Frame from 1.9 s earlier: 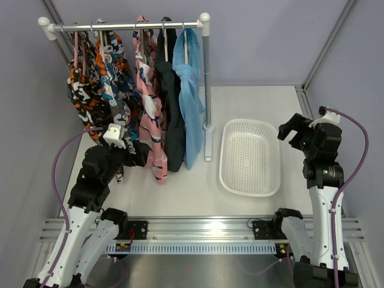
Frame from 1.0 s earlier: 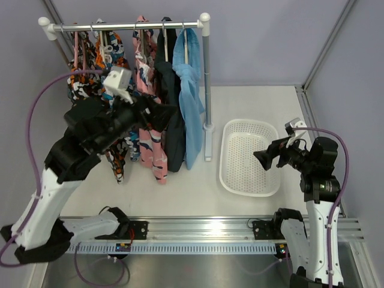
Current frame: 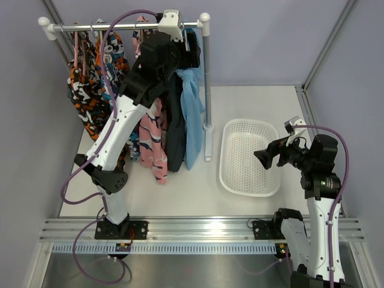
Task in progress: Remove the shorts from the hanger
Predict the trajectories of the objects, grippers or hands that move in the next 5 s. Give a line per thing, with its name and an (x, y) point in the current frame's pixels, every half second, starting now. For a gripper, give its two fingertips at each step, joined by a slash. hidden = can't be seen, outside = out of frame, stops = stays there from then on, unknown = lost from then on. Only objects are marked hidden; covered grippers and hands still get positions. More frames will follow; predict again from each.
light blue shorts: (190, 96) (193, 95) (189, 91) (188, 90) (184, 90) (173, 117) (169, 144) (176, 176) (176, 180) (176, 180) (183, 175)
cream plastic hanger: (187, 49) (187, 47) (187, 45) (188, 51) (181, 55) (171, 82) (171, 121) (175, 163) (174, 171) (173, 170) (171, 169)
dark navy shorts: (172, 101) (174, 100) (171, 100) (166, 102) (164, 104) (166, 104) (169, 99) stops
robot's left gripper: (178, 48)/(199, 49) (182, 51)/(194, 52) (182, 55)/(186, 56) (182, 59)/(184, 59) (176, 56)/(177, 56) (166, 88)/(167, 88) (161, 127)/(162, 128) (169, 165)/(169, 166) (166, 174)/(166, 175) (165, 173)/(166, 174) (158, 173)/(158, 174)
robot's right gripper: (255, 152)/(272, 142) (254, 152)/(271, 142) (254, 152)/(271, 142) (254, 152)/(271, 142) (254, 152)/(271, 142) (254, 152)/(270, 142) (247, 181)/(252, 156) (239, 159)/(235, 132) (230, 162)/(225, 139) (223, 157)/(223, 157) (244, 137)/(244, 137)

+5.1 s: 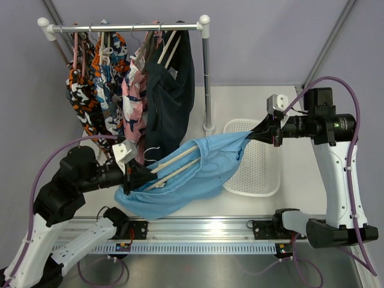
light blue shorts: (184, 175) (189, 166) (184, 166) (195, 159) (192, 170) stops
cream plastic hanger: (171, 169) (147, 149) (138, 113) (139, 92) (134, 109) (162, 139) (175, 161) (176, 173) (173, 174) (160, 166) (158, 128)
robot's left gripper: (157, 174)/(157, 175) (136, 175)/(137, 176) (137, 140)/(138, 141) (140, 120)/(141, 121) (136, 129)/(137, 130) (159, 145)/(159, 145) (166, 176)/(166, 177) (166, 182)/(166, 183) (163, 180)/(163, 181) (155, 176)/(155, 177) (149, 129)/(150, 129)
robot's right gripper: (245, 135)/(245, 135) (241, 112)/(241, 112) (203, 113)/(203, 113) (198, 98)/(198, 98) (191, 148)/(193, 140) (220, 138)/(225, 117) (223, 138)/(225, 114) (213, 138)/(212, 125) (212, 141)/(212, 141) (213, 151)/(213, 151) (239, 140)/(250, 116)

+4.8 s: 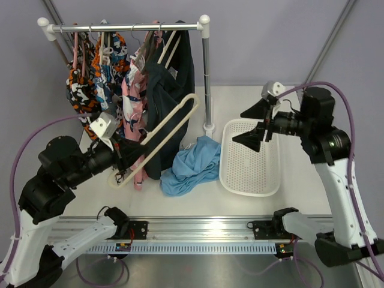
cream plastic hanger: (154, 141) (166, 103) (179, 71) (182, 56) (180, 52) (182, 55) (179, 59) (176, 60) stops
robot's left gripper: (148, 145)/(149, 146) (165, 100)/(166, 100) (180, 66)/(181, 66) (179, 58)/(180, 58) (179, 54)/(180, 55) (171, 60)/(189, 62) (150, 56)/(173, 60) (122, 118)/(146, 129) (132, 155)/(150, 168) stops
robot's right gripper: (233, 138)/(240, 115) (237, 152)/(250, 134) (239, 156)/(250, 139) (238, 159)/(249, 141) (239, 160)/(249, 142) (238, 166)/(247, 145) (238, 171)/(244, 149) (223, 168)/(222, 143) (196, 165)/(198, 144) (199, 183)/(195, 170) (200, 164)/(200, 164)

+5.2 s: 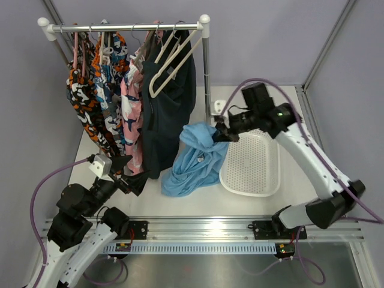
light blue shorts: (196, 162) (231, 114) (252, 115) (249, 148) (249, 161) stops
robot's left gripper: (133, 156)/(151, 169) (132, 156)/(151, 169) (130, 157)/(149, 170) (130, 157)/(149, 170) (131, 156)/(150, 170) (129, 138)/(150, 150) (122, 98)/(142, 106) (146, 49)/(163, 54) (150, 47)/(164, 50) (157, 54)/(166, 57) (161, 57)/(162, 57)
robot's right gripper: (209, 139)/(209, 139) (243, 91)/(243, 91) (266, 78)/(266, 77) (249, 136)/(249, 136) (249, 160)/(254, 156) (251, 131)/(267, 117) (238, 164)/(241, 150) stops

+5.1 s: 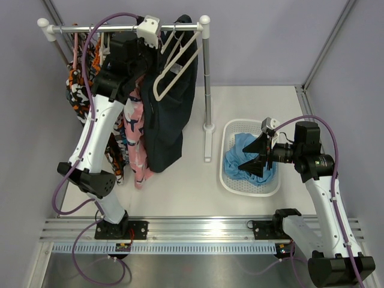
dark navy shorts: (168, 98) (168, 97) (165, 106) (161, 126) (156, 156) (162, 174) (169, 176) (171, 175) (175, 174) stops
cream plastic hanger: (169, 47) (166, 47) (162, 60) (160, 84) (158, 123) (176, 155) (188, 157) (190, 153) (190, 152) (188, 148) (181, 137)
robot's left gripper: (161, 57)/(163, 57) (155, 56)/(156, 57) (150, 65)/(152, 65) (149, 94)/(150, 94) (143, 131)/(144, 132) (158, 165)/(159, 165) (175, 162)/(176, 163) (176, 158)/(177, 159) (173, 160)/(174, 160) (172, 165)/(173, 165) (165, 156)/(166, 157)
robot's right gripper: (239, 167)/(243, 150) (239, 167)/(242, 150) (239, 166)/(242, 150) (239, 166)/(242, 150) (239, 170)/(242, 152) (225, 164)/(233, 146) (206, 148)/(220, 134) (211, 141)/(213, 139) (222, 125)/(222, 125) (224, 122)/(224, 122) (214, 148)/(214, 148)

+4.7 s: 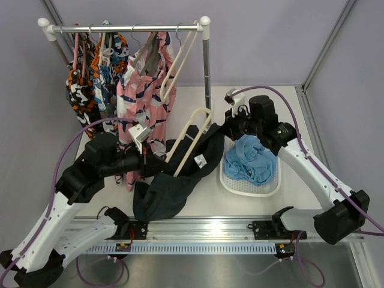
dark navy shorts: (177, 175) (178, 175) (180, 182) (183, 185) (184, 181) stops
cream plastic hanger: (186, 146) (176, 130) (157, 116) (136, 119) (126, 128) (121, 130) (152, 161) (176, 185) (174, 185) (173, 184) (166, 187)
robot's left gripper: (169, 164)/(170, 165) (170, 151)/(171, 152) (156, 135)/(156, 136) (131, 136)/(132, 136) (129, 150)/(130, 151) (115, 146)/(116, 146) (155, 176)/(156, 177) (170, 190)/(170, 191) (167, 188)/(168, 189) (164, 186)/(165, 187) (159, 186)/(160, 187)
robot's right gripper: (220, 129)/(220, 129) (205, 161)/(205, 161) (207, 171)/(207, 171) (205, 159)/(205, 159) (201, 142)/(201, 142) (200, 165)/(203, 145) (225, 163)/(222, 131) (207, 154)/(201, 133) (210, 157)/(205, 143) (208, 160)/(204, 147) (205, 160)/(205, 160)

